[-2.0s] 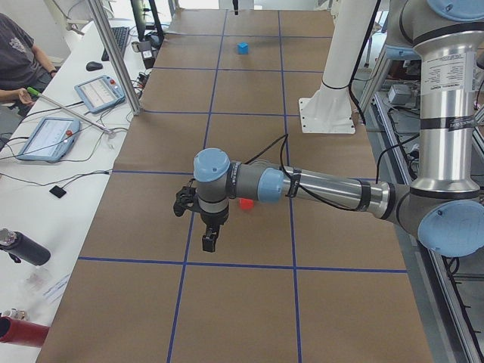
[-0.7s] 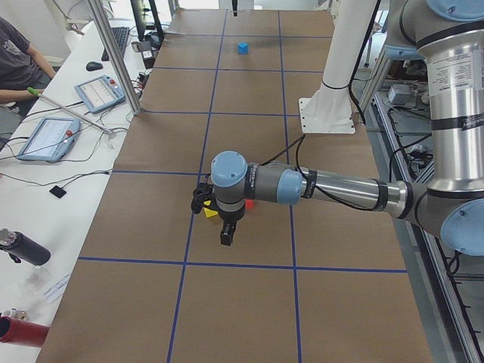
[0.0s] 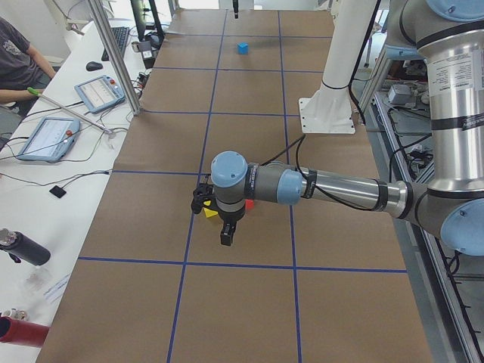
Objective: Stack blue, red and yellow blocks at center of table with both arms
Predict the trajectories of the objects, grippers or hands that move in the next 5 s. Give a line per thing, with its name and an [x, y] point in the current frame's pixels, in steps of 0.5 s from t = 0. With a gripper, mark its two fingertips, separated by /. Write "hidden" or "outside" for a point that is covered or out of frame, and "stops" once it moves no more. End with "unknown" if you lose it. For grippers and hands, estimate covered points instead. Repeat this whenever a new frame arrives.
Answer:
blue block: [243, 48] [243, 48] [243, 48] [243, 48] [243, 48] [243, 48] [243, 48] [242, 49] [242, 49] [241, 51] [236, 64]
robot's right gripper: [238, 20]/[237, 15] [242, 31]/[239, 26] [244, 42]/[242, 36] [245, 45]/[246, 39] [242, 46]/[247, 40] [241, 48]/[247, 42] [240, 49]/[248, 43] [240, 51]/[248, 46] [240, 54]/[247, 49] [239, 55]/[244, 52] [233, 64]/[237, 61]

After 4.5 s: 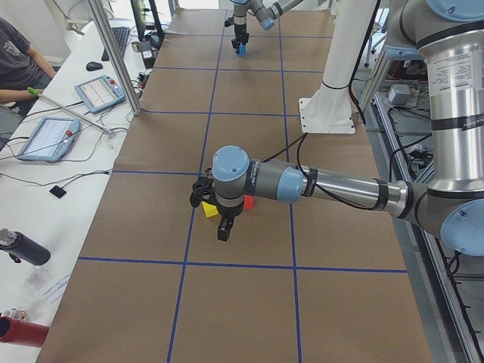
blue block: [241, 50] [236, 63] [231, 76] [230, 91] [232, 104] [232, 106] [231, 107] stops
robot's right gripper: [239, 55]/[244, 52] [233, 63]/[238, 60] [229, 80]/[232, 77] [228, 101]/[231, 96] [232, 111]/[234, 105] [232, 112]/[234, 106] [231, 112]/[232, 106] stops

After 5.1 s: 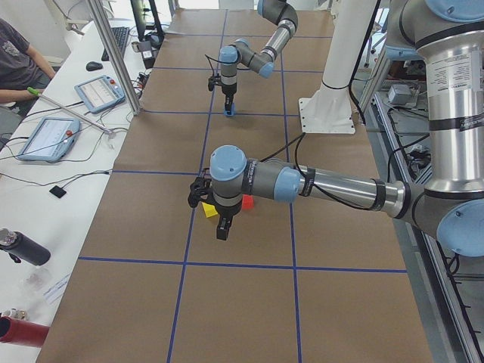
robot's left gripper: [224, 236]/[232, 211] [224, 235]/[232, 211] [224, 235]/[232, 210] [224, 235]/[232, 210] [224, 235]/[232, 210] [224, 232]/[229, 207] [224, 216]/[226, 194] [235, 202]/[236, 183] [245, 202]/[245, 185] [245, 207]/[246, 190] [245, 206]/[246, 193]
robot's right gripper: [230, 115]/[231, 109] [230, 115]/[231, 109] [230, 115]/[231, 109] [230, 116]/[231, 110] [230, 116]/[231, 109] [229, 115]/[230, 104] [228, 100]/[230, 91] [231, 84]/[234, 76] [234, 79]/[237, 71] stops

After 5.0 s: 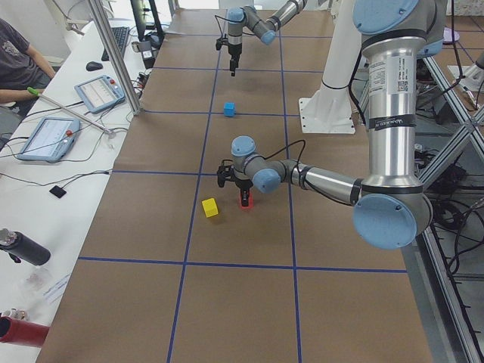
red block: [247, 201] [240, 161] [233, 121] [228, 103] [225, 96] [227, 98] stops
robot's left gripper: [245, 206]/[246, 193] [241, 177]/[241, 168] [233, 122]/[232, 114] [225, 100]/[226, 93] [225, 102]/[227, 95] [227, 103]/[229, 97] stops
robot's right gripper: [234, 77]/[237, 70] [232, 69]/[236, 62] [229, 58]/[234, 51] [227, 52]/[232, 45] stops

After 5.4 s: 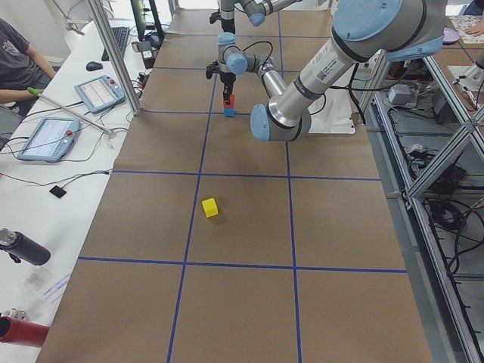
robot's left gripper: [228, 105]/[230, 99] [228, 105]/[230, 99] [228, 106]/[230, 100] [228, 105]/[230, 100] [229, 106]/[231, 100] [228, 106]/[231, 97] [225, 103]/[228, 93] [220, 115]/[224, 103] [216, 157]/[220, 143] [223, 200]/[223, 183] [220, 208]/[216, 190]

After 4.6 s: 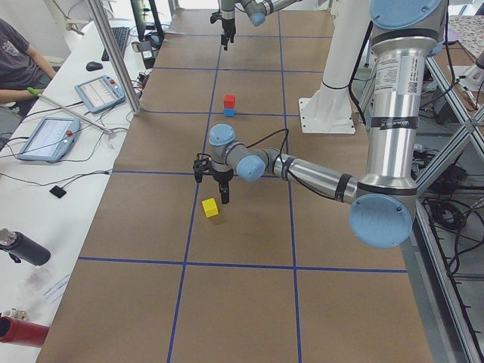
yellow block: [210, 207] [210, 207] [210, 207] [209, 205] [205, 195] [203, 182] [212, 139] [221, 96] [223, 94] stops
robot's left gripper: [224, 204]/[222, 186] [218, 207]/[213, 190] [216, 210]/[211, 193] [215, 214]/[211, 197] [213, 213]/[211, 201] [203, 181]/[201, 171] [214, 130]/[215, 122] [223, 99]/[225, 92] [224, 94]/[225, 87] [227, 97]/[229, 91] [229, 97]/[230, 91]

